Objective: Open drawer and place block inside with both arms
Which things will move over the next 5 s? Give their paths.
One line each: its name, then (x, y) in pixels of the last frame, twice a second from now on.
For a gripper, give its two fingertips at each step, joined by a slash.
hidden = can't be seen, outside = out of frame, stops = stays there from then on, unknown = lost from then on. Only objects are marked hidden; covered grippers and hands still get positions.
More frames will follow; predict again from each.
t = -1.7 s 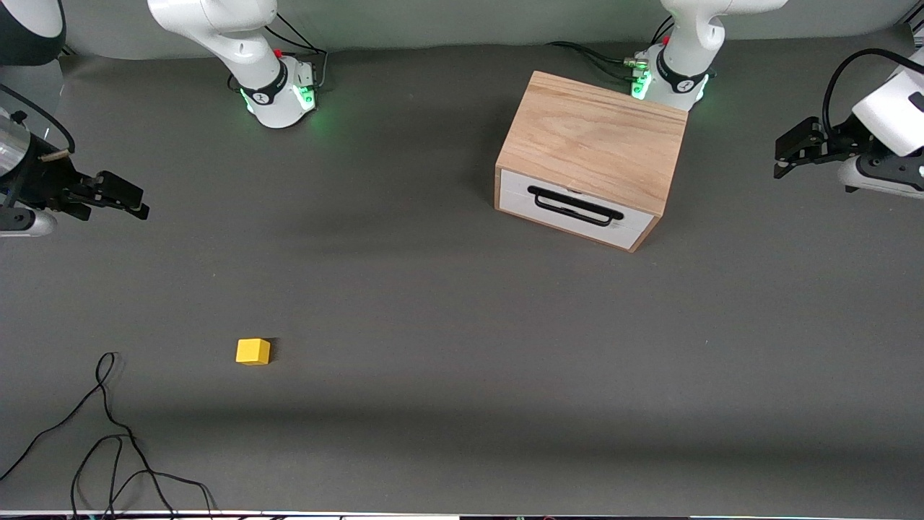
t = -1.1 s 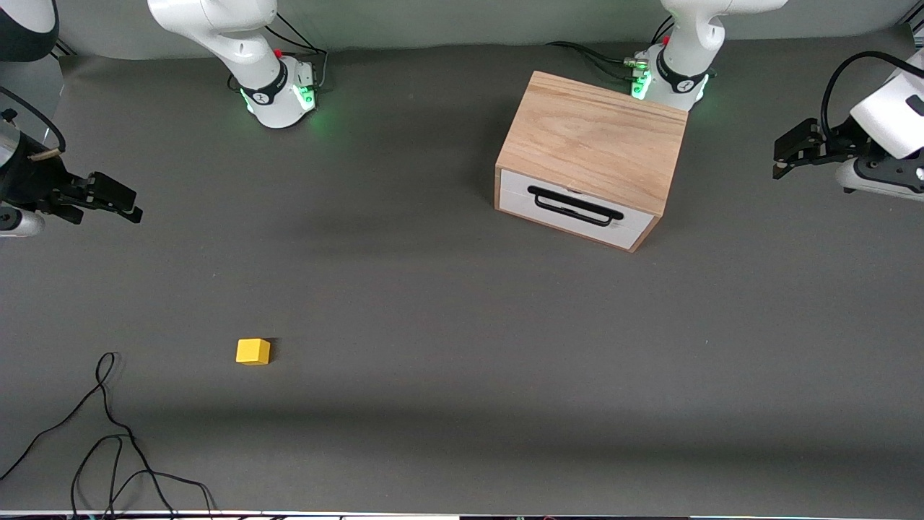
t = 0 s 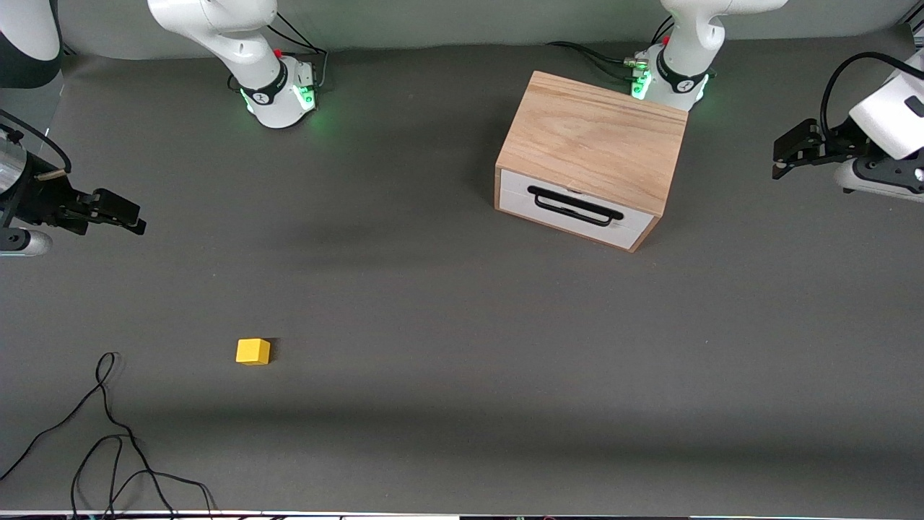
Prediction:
robot's left gripper: (777, 174)/(843, 186) (777, 174)/(844, 186) (778, 174)/(844, 186) (778, 174)/(844, 186) (778, 174)/(844, 186) (778, 174)/(843, 186) (777, 174)/(843, 186) (777, 174)/(843, 186) (773, 176)/(837, 188) (751, 196)/(812, 210) (665, 246)/(719, 243)
robot's right gripper: (88, 229)/(141, 229) (86, 230)/(139, 230) (80, 227)/(135, 227) (87, 234)/(141, 233) (95, 233)/(147, 230) (96, 233)/(148, 230) (87, 236)/(140, 235) (85, 251)/(138, 250) (83, 259)/(137, 258) stops

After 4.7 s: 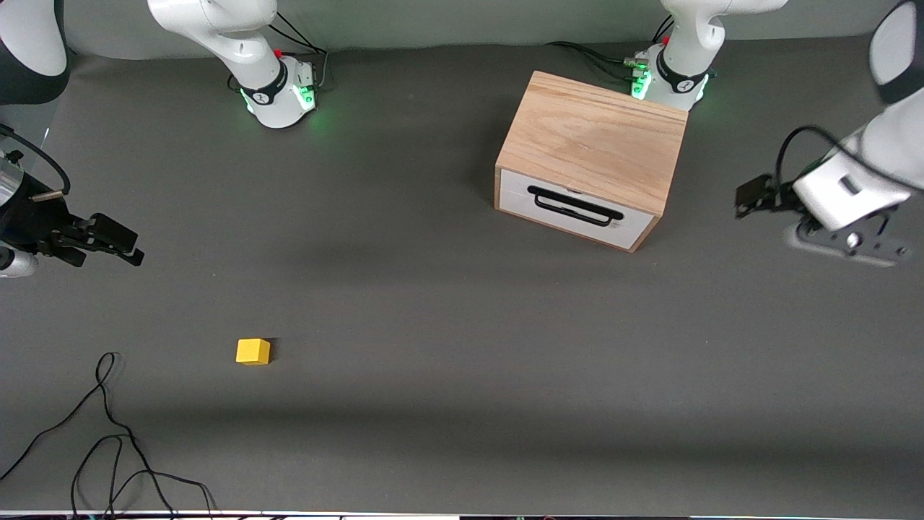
white-fronted drawer with black handle: (576, 208) (576, 208) (576, 208) (576, 208) (576, 208) (575, 209) (574, 211) (571, 216) (568, 224) (567, 228) (566, 231)
robot's left gripper: (739, 214)/(798, 226) (628, 252)/(677, 239) (593, 264)/(627, 232) (581, 249)/(608, 215) (569, 239)/(594, 205) (565, 239)/(588, 208) (563, 243)/(583, 216) (572, 236)/(576, 231) (568, 265)/(573, 258) (564, 279)/(570, 270) (563, 309)/(587, 279)

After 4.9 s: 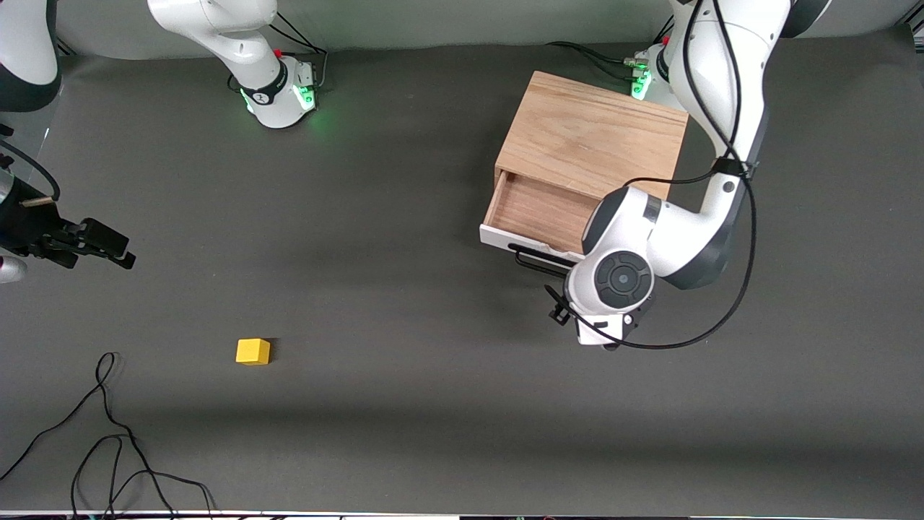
yellow block: (253, 351) (253, 351) (253, 351) (253, 351) (253, 351) (275, 348) (354, 310) (493, 244) (528, 221) hidden hidden
robot's left gripper: (562, 306)/(583, 279) (594, 295)/(628, 259) (698, 250)/(756, 232) (793, 240)/(861, 238) (791, 229)/(854, 229) (788, 221)/(852, 222) (787, 221)/(852, 222) (791, 222)/(855, 222) (816, 213)/(886, 212) (814, 209)/(884, 208) (810, 205)/(879, 205)
robot's right gripper: (77, 263)/(130, 263) (118, 299)/(167, 300) (182, 353)/(223, 355) (221, 364)/(260, 364) (235, 356)/(264, 357) (256, 359)/(279, 360) (340, 312)/(366, 319) (489, 241)/(517, 246) (520, 222)/(545, 229) stops

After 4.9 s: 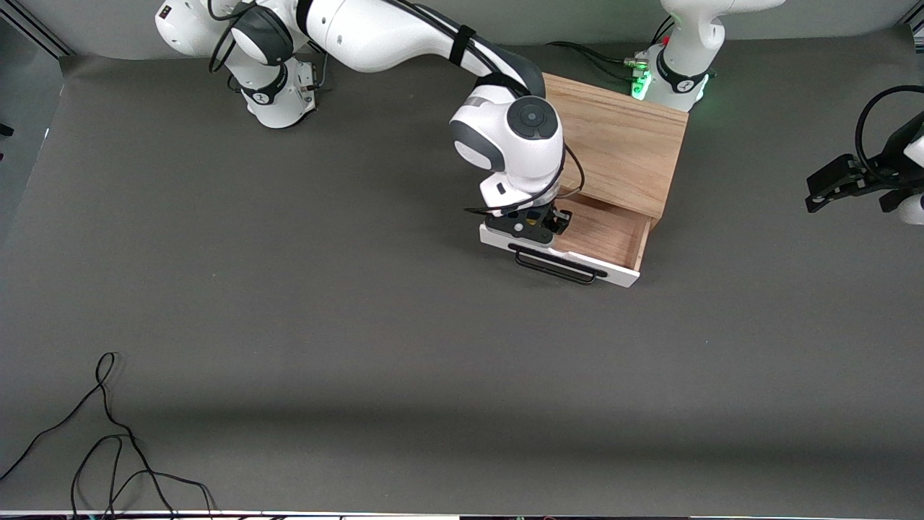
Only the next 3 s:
robot's right gripper: (523, 228)/(546, 235) (519, 222)/(555, 232) (445, 230)/(493, 246) (229, 252)/(276, 266) (94, 222)/(141, 231) (101, 217)/(151, 220) (97, 220)/(150, 220)

